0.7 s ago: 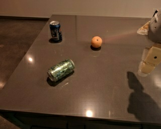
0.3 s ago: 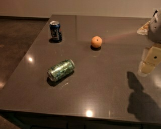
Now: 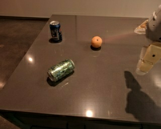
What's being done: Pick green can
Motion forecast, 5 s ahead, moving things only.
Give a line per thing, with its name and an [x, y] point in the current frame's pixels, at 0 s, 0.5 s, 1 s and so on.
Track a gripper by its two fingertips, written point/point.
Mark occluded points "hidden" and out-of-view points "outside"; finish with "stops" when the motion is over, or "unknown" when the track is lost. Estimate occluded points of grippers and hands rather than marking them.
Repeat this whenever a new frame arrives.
green can: [61, 70] [61, 70] [61, 70] [61, 70] [61, 70] [61, 70] [61, 70] [61, 69] [62, 65] [65, 51] [66, 38]
robot gripper: [140, 73]/[135, 31] [122, 69]/[113, 28] [106, 69]/[94, 32] [91, 72]/[76, 38] [76, 75]/[57, 45] [75, 80]/[55, 52] [71, 80]/[57, 59] [68, 76]/[60, 63] [68, 70]/[61, 57] [71, 57]/[63, 44] [72, 46]/[63, 32]

